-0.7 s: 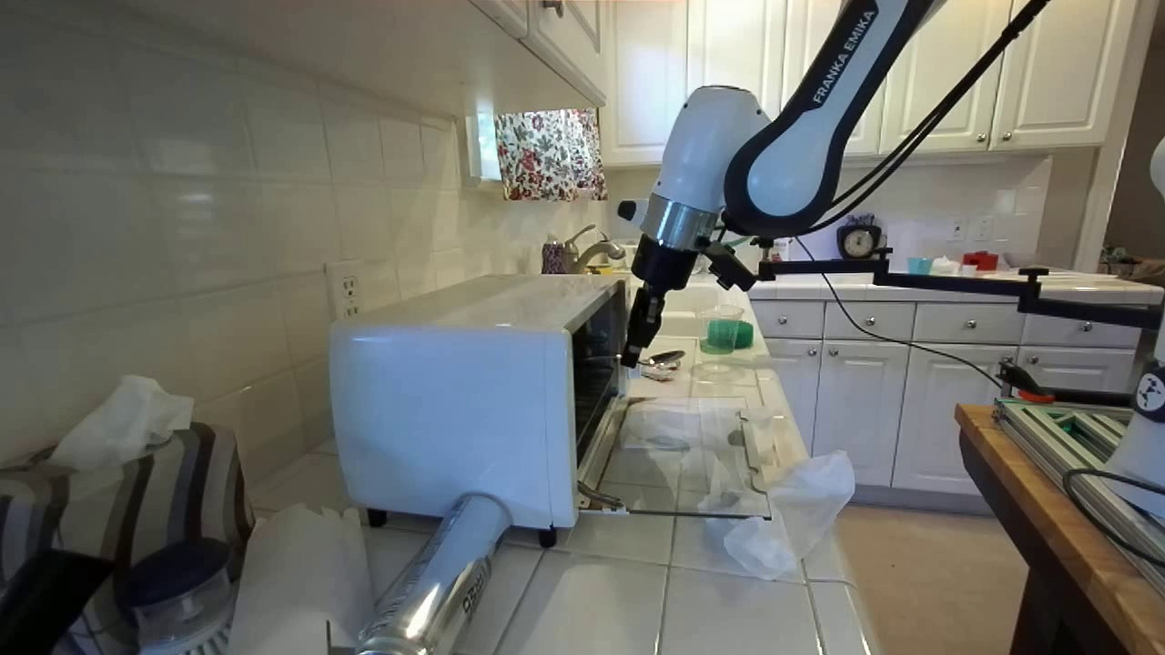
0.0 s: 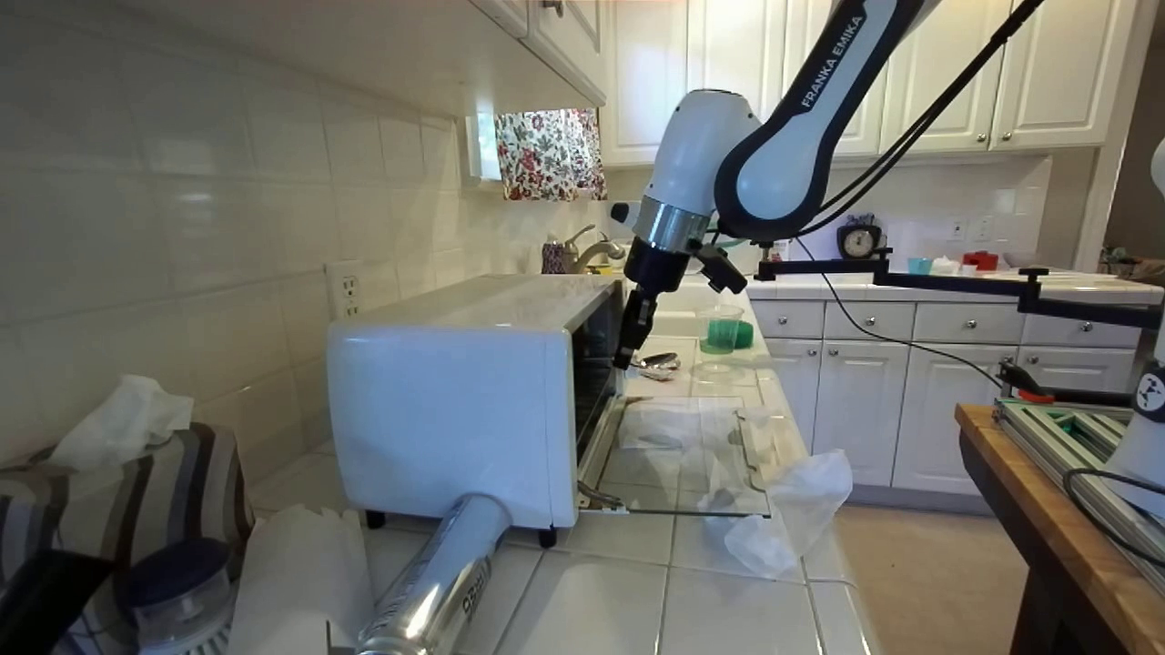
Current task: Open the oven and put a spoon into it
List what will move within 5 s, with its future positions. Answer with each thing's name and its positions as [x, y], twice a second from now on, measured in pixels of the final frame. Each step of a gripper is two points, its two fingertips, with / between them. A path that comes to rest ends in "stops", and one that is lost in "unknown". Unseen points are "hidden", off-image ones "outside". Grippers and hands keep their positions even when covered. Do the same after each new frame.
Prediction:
metal spoon: [635, 362] [628, 367] [622, 371] [611, 372] [600, 371] [599, 372] [597, 375] [592, 377] stops
gripper: [619, 364]/[619, 367] [608, 367]/[607, 369] [605, 371]/[604, 373] [596, 372]/[595, 375] [581, 367]/[581, 369] [581, 369]/[580, 372] [581, 371]/[581, 374] [570, 374]/[570, 377] [564, 374]/[564, 378] [565, 370]/[565, 384] [568, 357]/[569, 393]

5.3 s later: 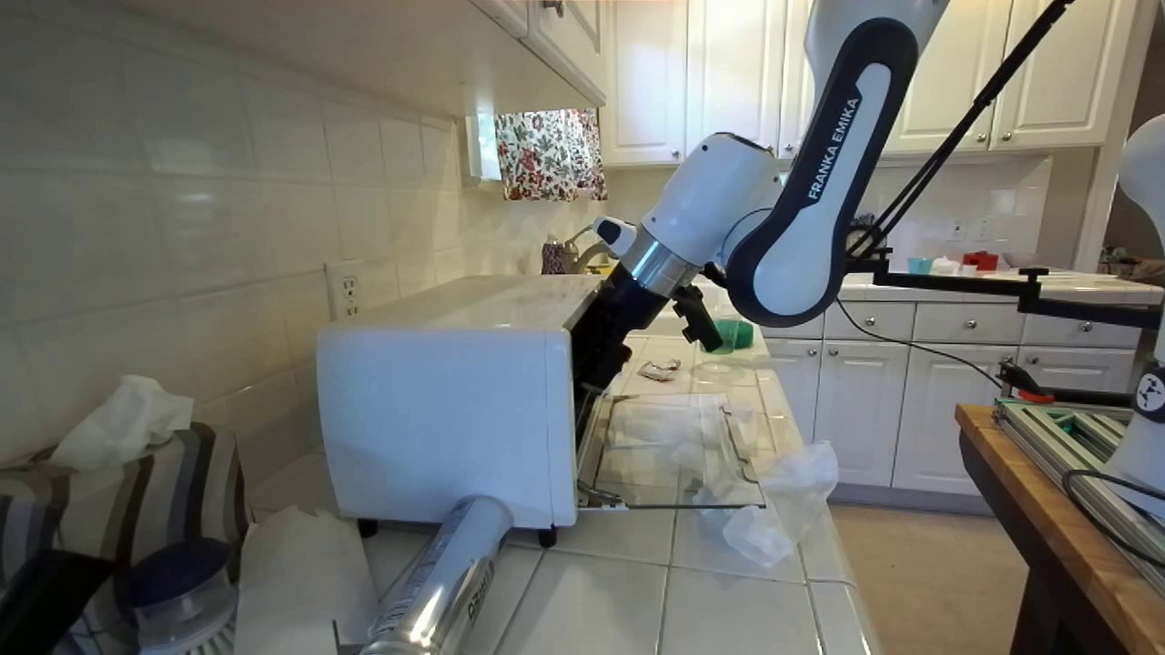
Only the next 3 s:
gripper: [571, 358]/[573, 397] [578, 345]/[576, 383] [592, 351]/[593, 390] [616, 355]/[621, 393] [624, 365]/[626, 402] [673, 390]/[668, 422] [722, 364]/[719, 387]

